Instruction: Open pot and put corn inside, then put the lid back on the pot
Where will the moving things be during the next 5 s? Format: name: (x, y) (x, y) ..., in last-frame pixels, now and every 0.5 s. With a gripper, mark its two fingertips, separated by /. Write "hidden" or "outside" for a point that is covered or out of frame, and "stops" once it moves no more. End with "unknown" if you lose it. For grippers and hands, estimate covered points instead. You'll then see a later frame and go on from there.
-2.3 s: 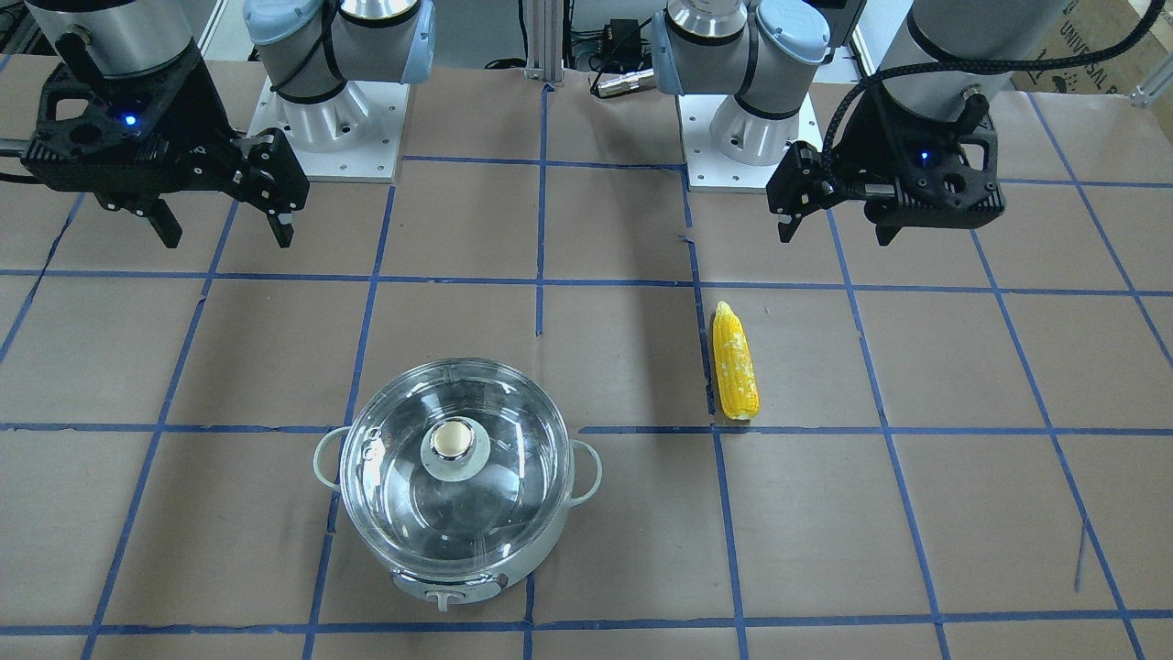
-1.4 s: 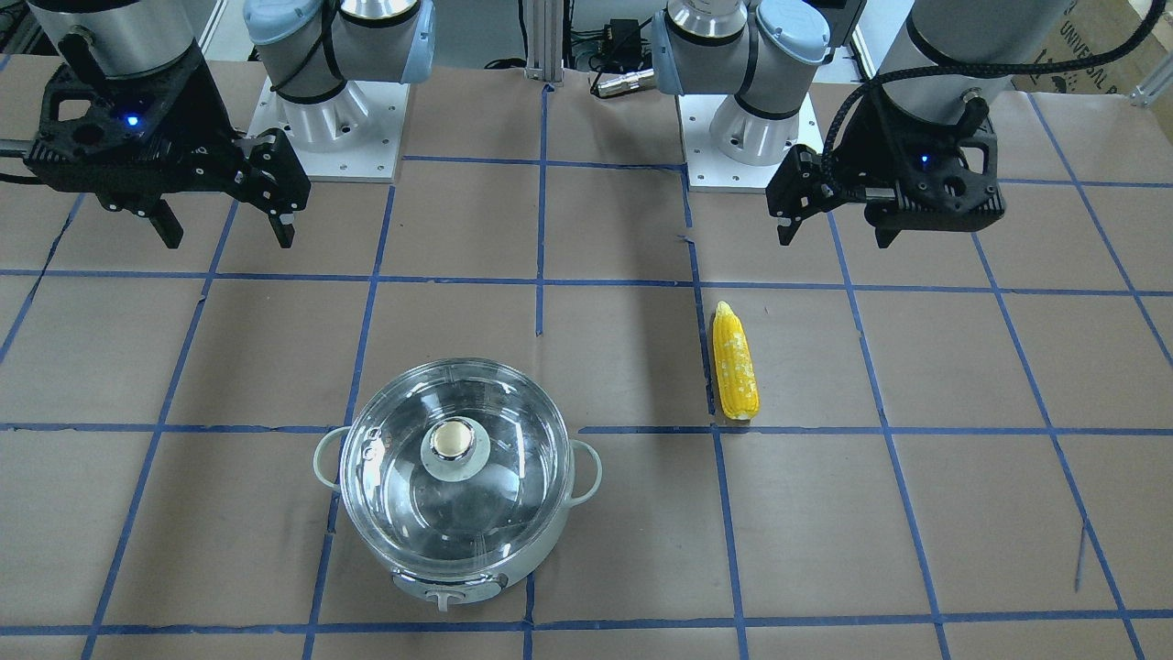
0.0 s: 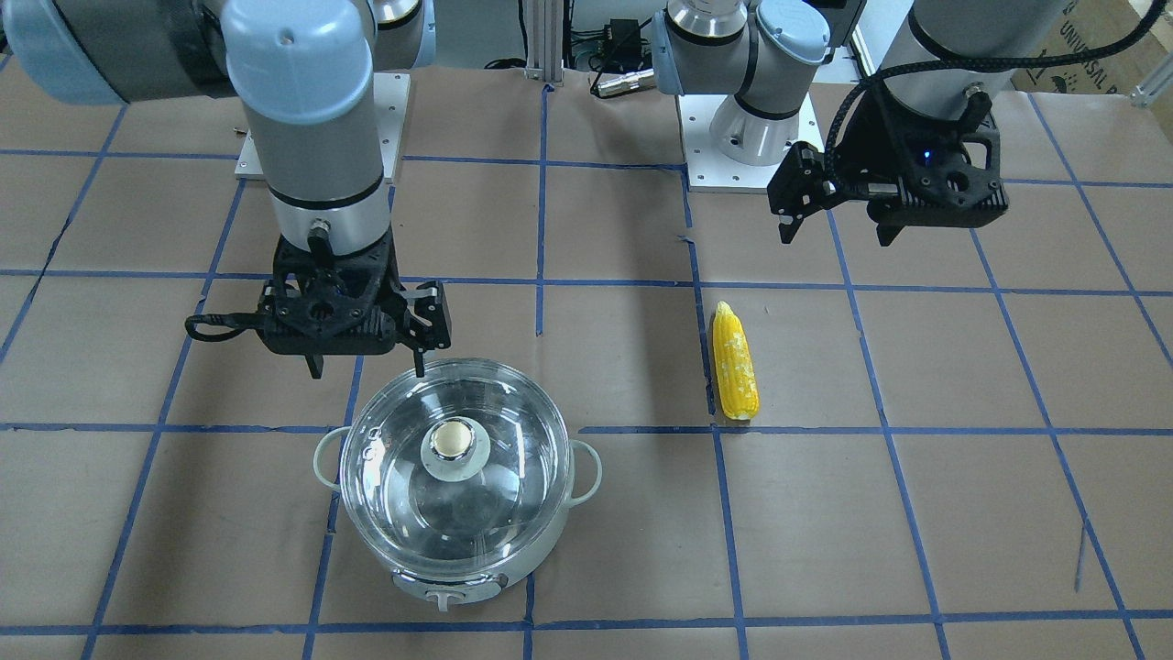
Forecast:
glass pot lid: (455, 460) (455, 460) (455, 460) (455, 460) (455, 460) (455, 460) (441, 458) (393, 451) (310, 429) (201, 397) (92, 365)
robot's left gripper: (878, 242)/(788, 239) (878, 243)/(789, 240) (878, 243)/(789, 240) (879, 243)/(789, 240) (880, 242)/(790, 240) (880, 243)/(790, 241) (880, 243)/(791, 240) (871, 242)/(784, 239) (827, 331)/(749, 328) (785, 374)/(718, 368) (764, 390)/(703, 385)
robot's right gripper: (430, 390)/(339, 391) (478, 420)/(392, 425) (486, 430)/(405, 437) (491, 431)/(413, 439) (484, 434)/(417, 441) (474, 436)/(427, 442) (472, 435)/(426, 441) (433, 420)/(383, 426) (313, 401)/(255, 407) (159, 356)/(95, 360) (106, 326)/(40, 328)

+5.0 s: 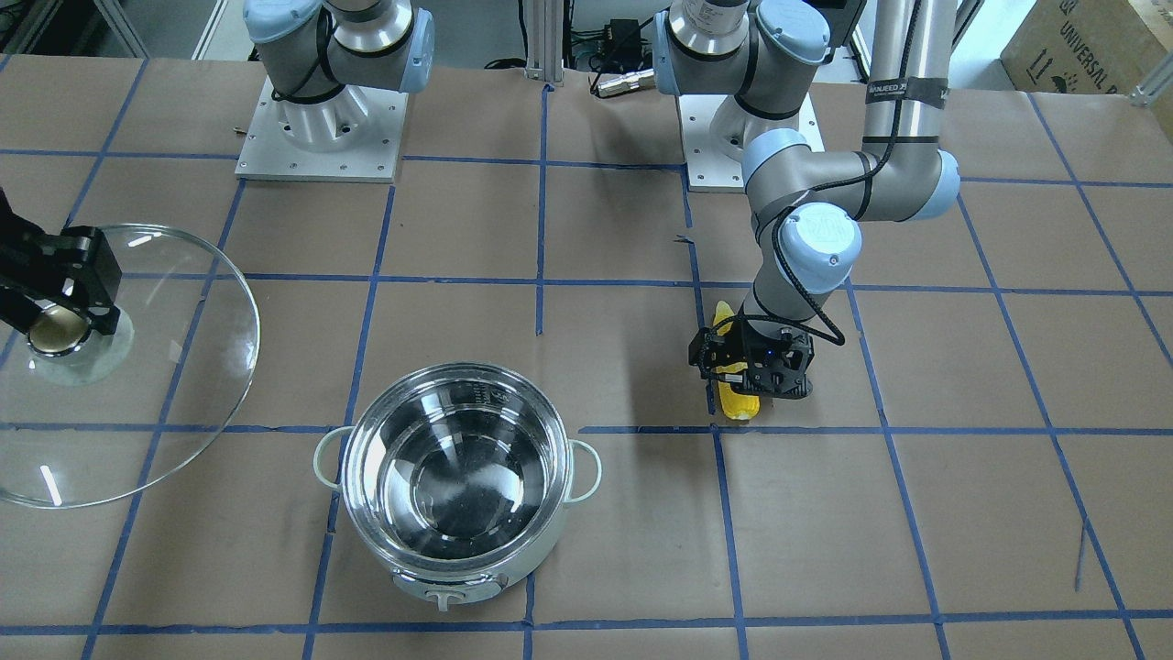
glass pot lid: (92, 365) (66, 358) (87, 380) (115, 406) (143, 433) (158, 437) (172, 440) (197, 448) (293, 464) (401, 467) (435, 462)
yellow corn cob: (735, 361) (735, 361) (670, 383) (593, 408) (517, 433) (501, 450) (486, 467) (473, 482) stops
robot's left gripper: (764, 390)/(703, 385) (757, 390)/(704, 386) (745, 395)/(722, 393) (722, 412)/(700, 412) (542, 439)/(517, 438) (478, 471)/(455, 469) (492, 491)/(443, 488) (548, 478)/(461, 475) (747, 404)/(657, 401) (848, 268)/(764, 266) (866, 231)/(783, 233)
robot's right gripper: (106, 326)/(40, 328) (76, 314)/(9, 314) (84, 336)/(17, 337) (128, 380)/(65, 382) (154, 398)/(95, 400) (161, 399)/(102, 402) (179, 400)/(121, 404) (210, 415)/(154, 418) (364, 452)/(312, 454) (431, 438)/(382, 439) (469, 431)/(422, 433)

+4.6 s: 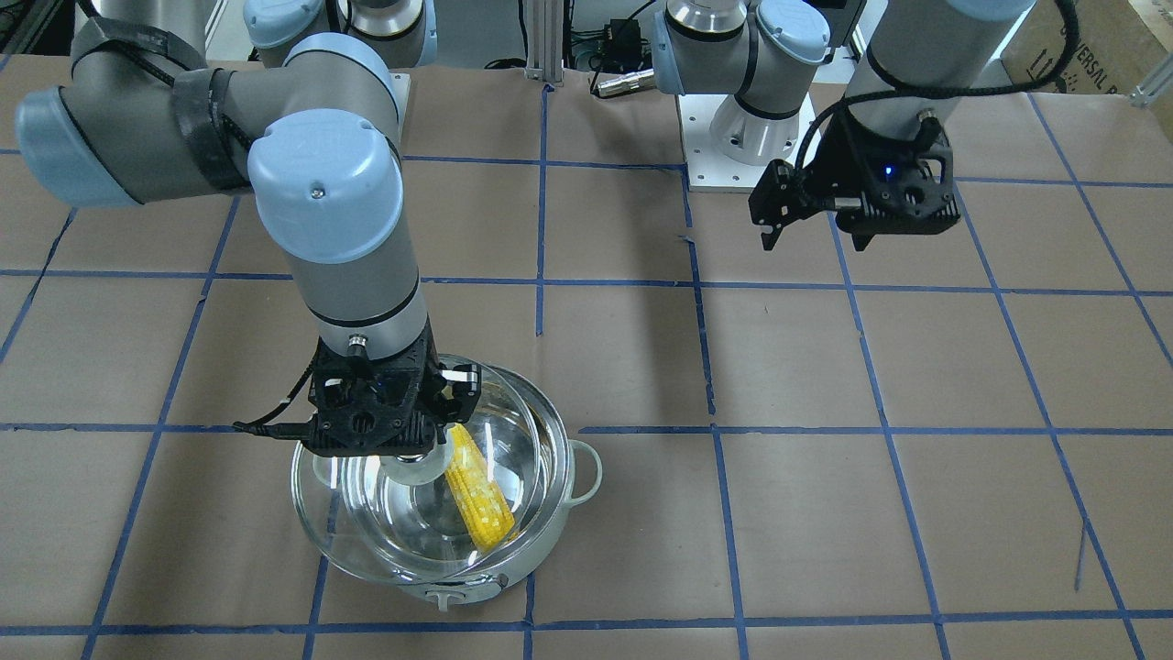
glass pot lid: (416, 467) (439, 461) (455, 457) stops
robot's left gripper: (852, 255)/(769, 254) (867, 232)/(784, 234) (878, 244)/(790, 243) (869, 240)/(779, 237) (874, 238)/(784, 236) stops
robot's right gripper: (438, 437)/(389, 438) (472, 430)/(425, 433) (478, 434)/(432, 436) (479, 435)/(433, 437) (479, 436)/(433, 439) (477, 432)/(432, 435) (477, 432)/(432, 435) (488, 432)/(422, 437) (475, 443)/(386, 449) (372, 453)/(266, 462) (269, 391)/(150, 398)

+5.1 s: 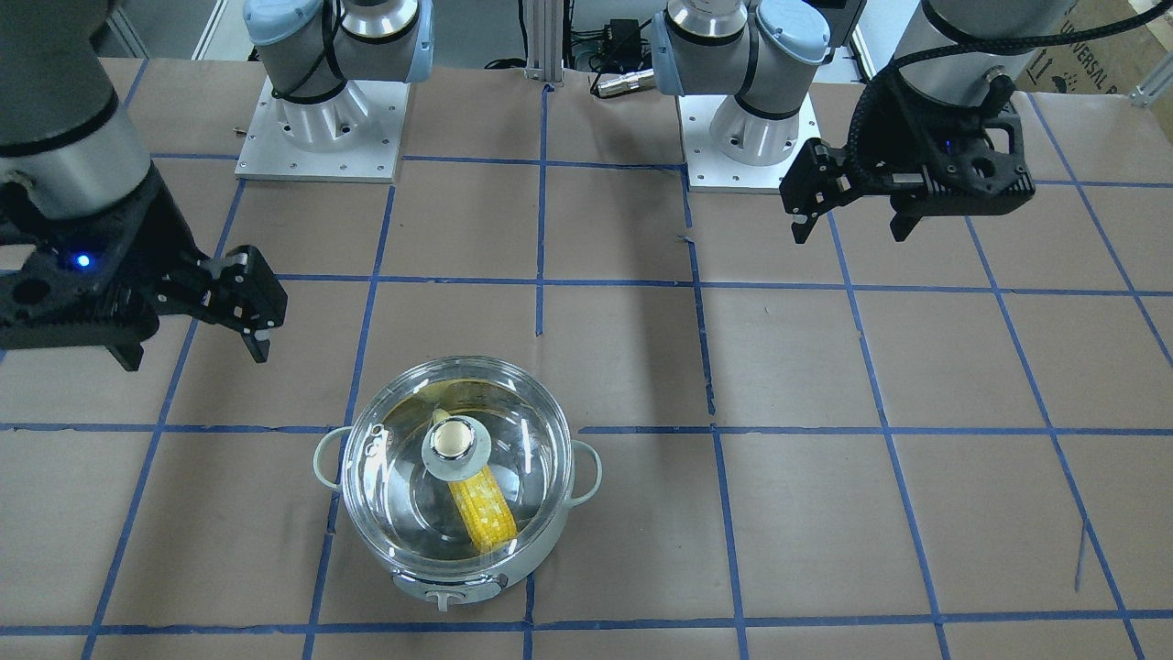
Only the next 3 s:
robot's right gripper: (259, 356)/(141, 362) (259, 278)/(142, 284) (259, 254)/(140, 260) (270, 268)/(157, 275) (272, 258)/(161, 265) stops

